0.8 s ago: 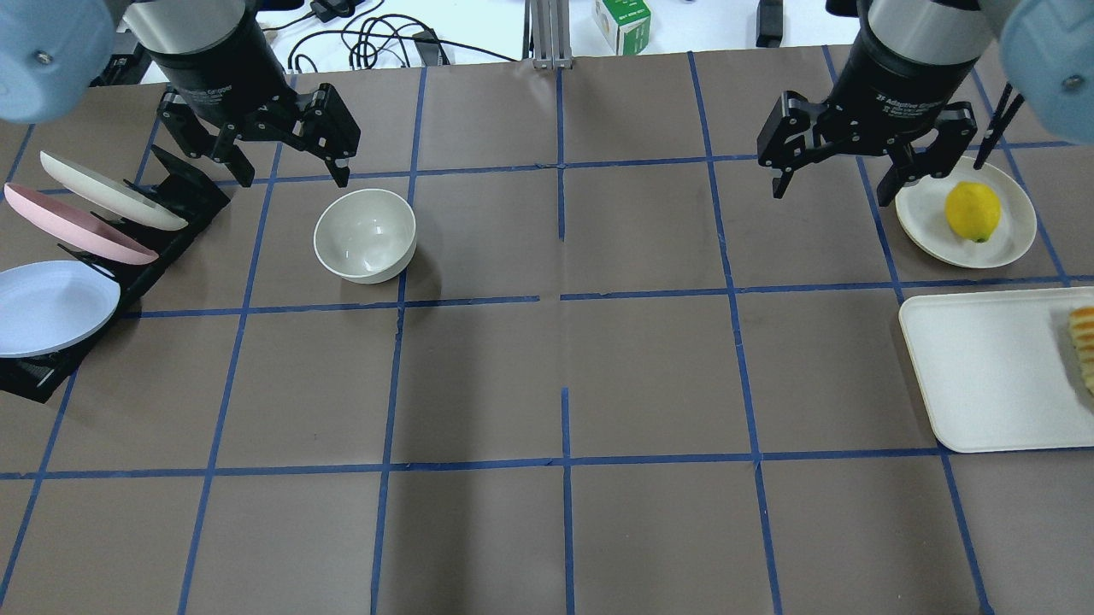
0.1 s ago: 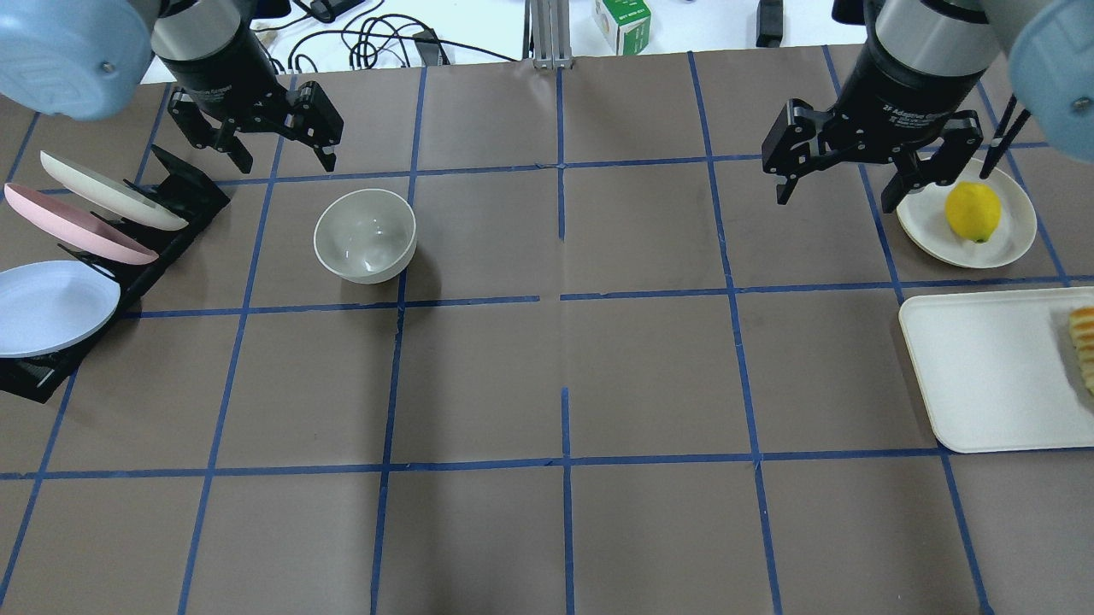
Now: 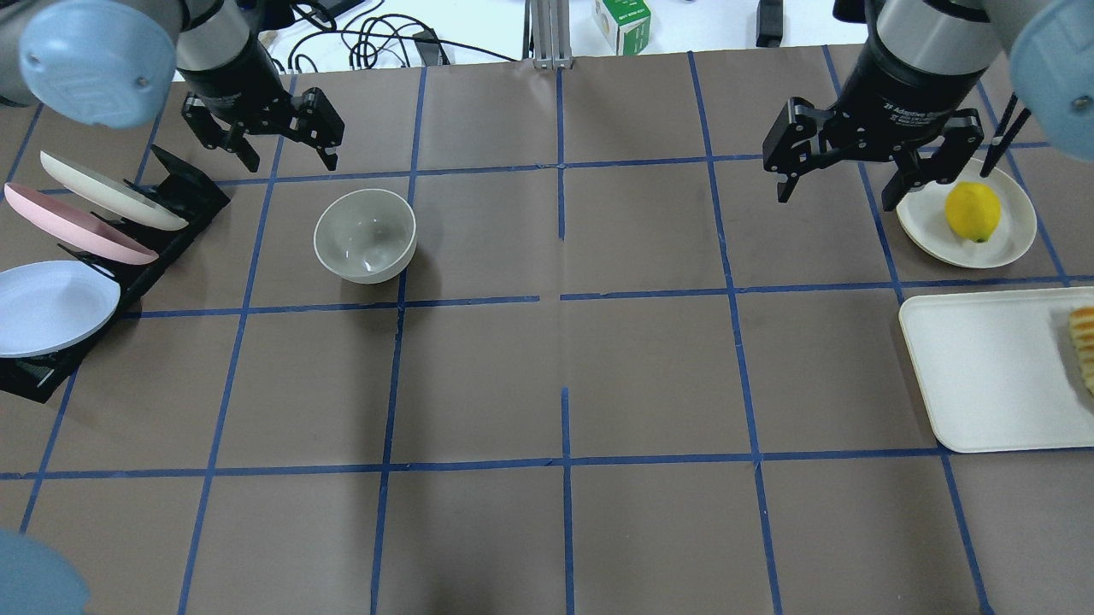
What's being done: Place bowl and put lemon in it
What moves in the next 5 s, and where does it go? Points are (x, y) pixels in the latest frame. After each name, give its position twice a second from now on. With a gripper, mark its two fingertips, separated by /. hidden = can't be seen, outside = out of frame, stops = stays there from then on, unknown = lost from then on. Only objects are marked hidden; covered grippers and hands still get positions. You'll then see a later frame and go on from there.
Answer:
white bowl: (364, 236) (364, 236) (364, 235) (368, 231) (372, 227) (407, 222) (492, 242) (538, 263) (551, 269) stops
yellow lemon: (973, 210) (973, 210) (973, 210) (973, 210) (973, 210) (973, 210) (973, 210) (969, 209) (944, 189) (906, 157) (868, 126)
robot's left gripper: (261, 167)/(331, 165) (269, 188)/(327, 188) (288, 229)/(342, 229) (309, 240)/(350, 239) (336, 235)/(336, 235) (355, 224)/(355, 224) (456, 252)/(456, 252) (493, 279)/(493, 279) (508, 281)/(508, 281) (498, 278)/(516, 273) (415, 219)/(479, 209)
robot's right gripper: (785, 196)/(881, 204) (840, 179)/(928, 185) (920, 157)/(998, 156) (931, 164)/(1002, 158) (944, 172)/(1011, 166) (964, 196)/(1030, 191) (957, 212)/(1020, 209) (938, 210)/(993, 210) (964, 187)/(1006, 186) (1010, 142)/(1061, 142) (853, 123)/(907, 124)

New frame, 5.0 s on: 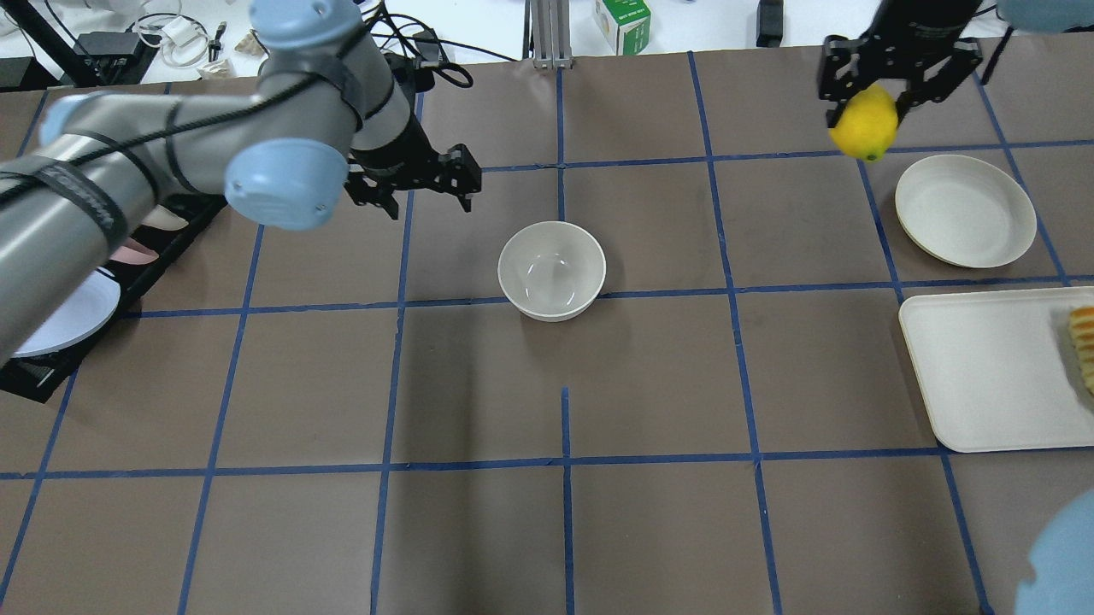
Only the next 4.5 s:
yellow lemon: (865, 123) (715, 157) (617, 197) (556, 241) (554, 256) (552, 270) (554, 271) stops
robot's left gripper: (401, 214)/(466, 206) (291, 191)/(371, 190) (282, 203)/(364, 201) (274, 201)/(356, 199) stops
robot's right gripper: (836, 124)/(890, 126) (681, 163)/(733, 167) (590, 199)/(637, 204) (537, 239)/(580, 243) (537, 266)/(578, 270) (535, 268)/(575, 272) (535, 268)/(579, 272) (543, 230)/(606, 238) (665, 171)/(741, 187) (765, 174)/(856, 185)

